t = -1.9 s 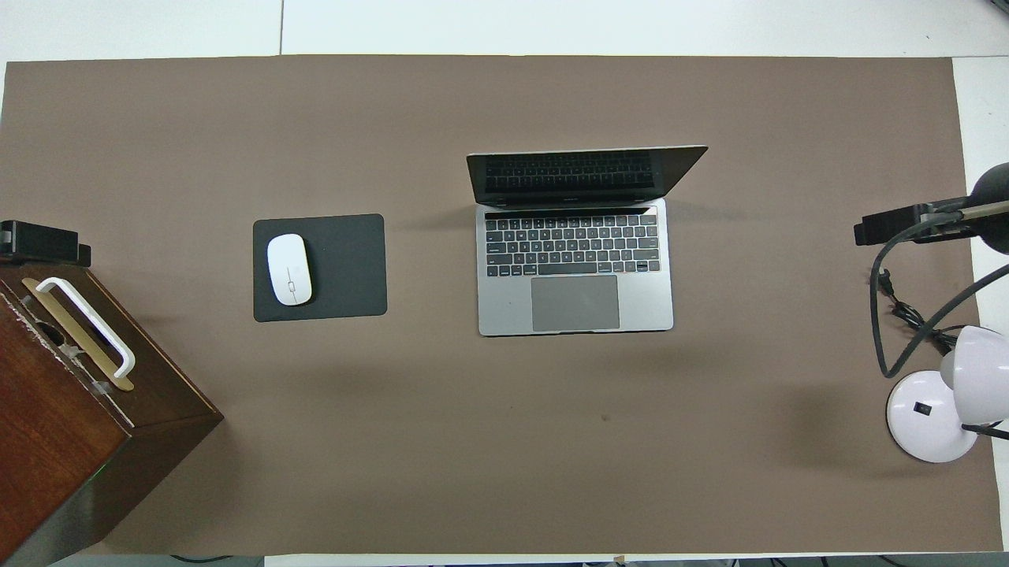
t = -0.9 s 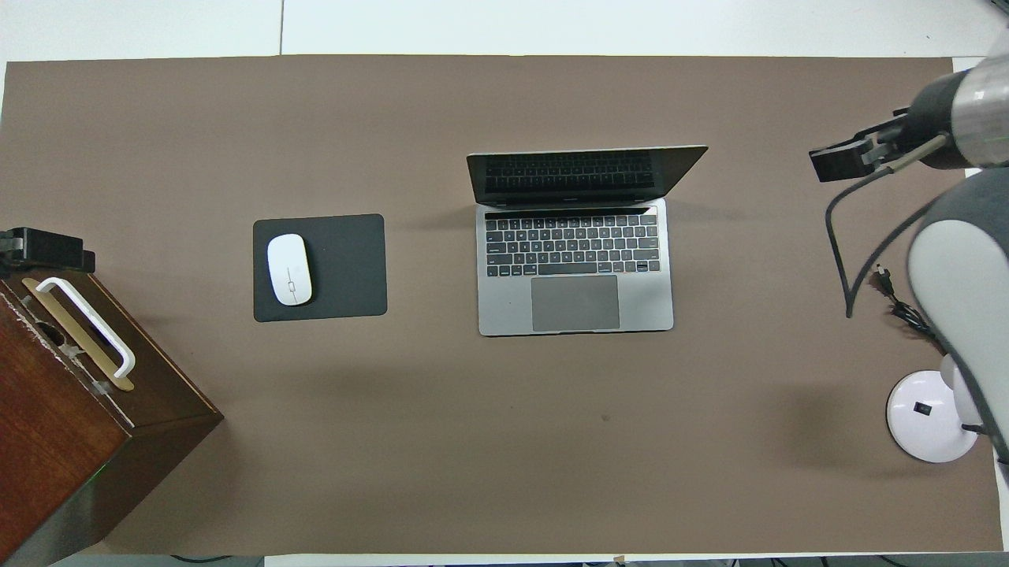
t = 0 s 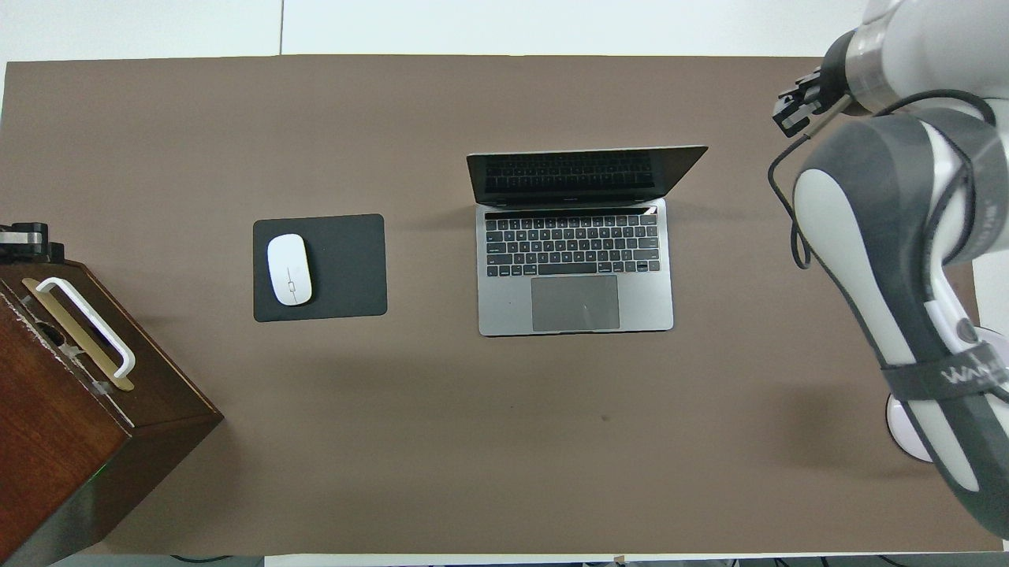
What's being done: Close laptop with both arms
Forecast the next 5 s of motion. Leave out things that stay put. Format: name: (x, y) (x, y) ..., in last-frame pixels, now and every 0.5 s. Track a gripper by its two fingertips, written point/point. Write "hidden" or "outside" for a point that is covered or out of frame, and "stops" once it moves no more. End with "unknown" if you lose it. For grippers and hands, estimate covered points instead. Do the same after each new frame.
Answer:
silver laptop: (580, 241) (580, 241) (580, 241) (580, 241) (580, 241) (580, 244) (579, 255) (577, 263) stops
robot's left gripper: (54, 242)/(54, 242) (136, 216)/(135, 216) (283, 220)/(282, 220) (399, 246)/(399, 246) (458, 258)/(457, 258) (478, 294)/(478, 293) (489, 297)/(488, 297) stops
robot's right gripper: (768, 85)/(768, 85) (747, 67)/(746, 67) (693, 78)/(692, 78) (665, 94)/(664, 94) (650, 113)/(650, 113) (639, 155)/(638, 156) (637, 173)/(637, 173) (633, 185)/(633, 185) (632, 191)/(632, 191) (628, 210)/(627, 210) (627, 231)/(627, 231)

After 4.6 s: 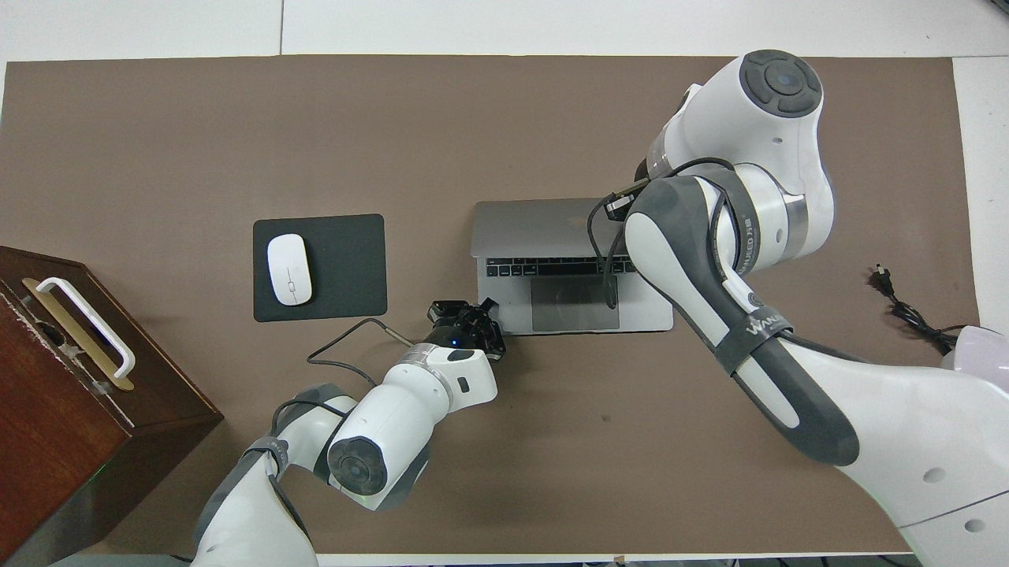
robot's right gripper: (626, 217)/(626, 217) (628, 236)/(628, 236) (631, 257)/(631, 257) (634, 270)/(633, 270) (633, 279)/(632, 279) (633, 281)/(632, 281) (604, 280)/(604, 280) (586, 285)/(585, 285) (588, 275)/(588, 275) (639, 260)/(638, 260) (742, 255)/(702, 260)

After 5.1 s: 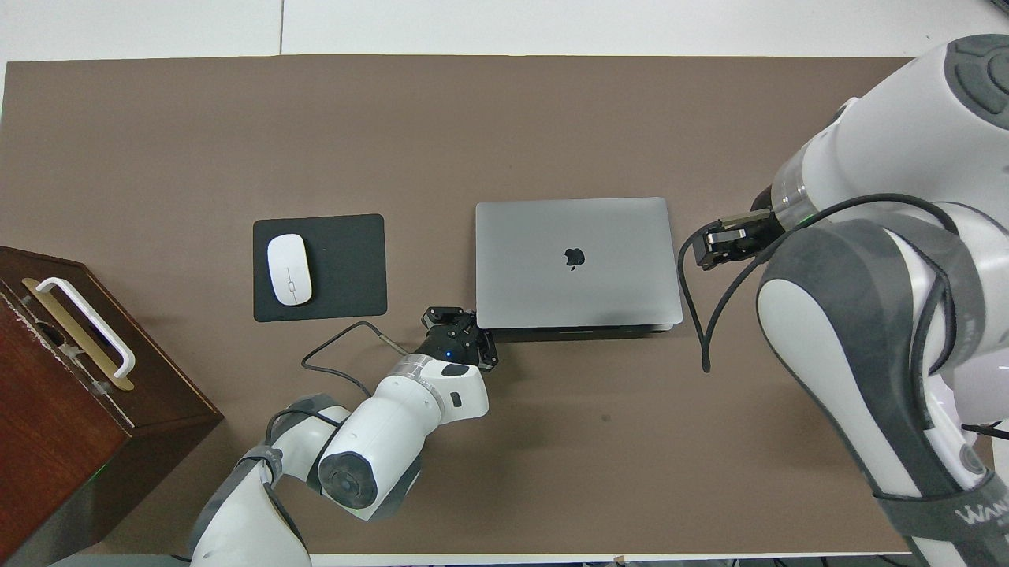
robot's left gripper: (483, 306)/(483, 306) (478, 314)/(477, 314) (459, 331)/(458, 331) (426, 340)/(425, 340) (350, 323)/(349, 323) (242, 304)/(241, 303) (169, 310)/(150, 302) (153, 309)/(75, 292) (86, 292)/(1, 284) (84, 295)/outside (50, 267)/outside
robot's right gripper: (752, 256)/(706, 261) (829, 260)/(753, 272) (847, 267)/(770, 279) (852, 254)/(775, 265) (858, 259)/(780, 269) (867, 259)/(788, 268) (879, 258)/(800, 266) (886, 258)/(807, 264) (885, 258)/(806, 265) (885, 258)/(806, 265) (891, 245)/(811, 253)

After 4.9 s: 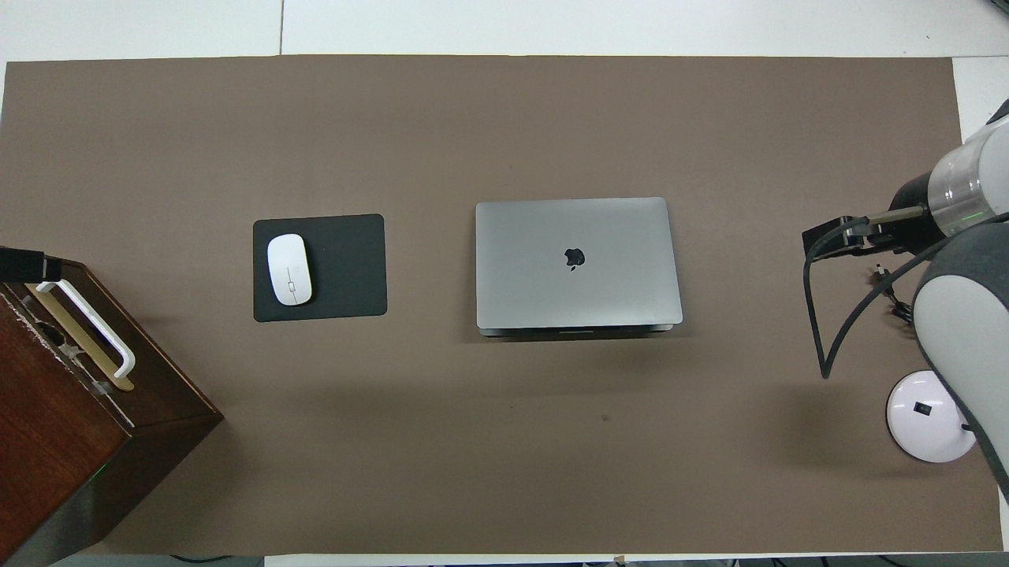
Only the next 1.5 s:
robot's left gripper: (47, 270)/outside (85, 259)/outside (87, 246)/outside (87, 247)/outside
robot's right gripper: (891, 248)/(811, 255) (894, 243)/(813, 250) (910, 242)/(825, 250) (919, 244)/(833, 251)

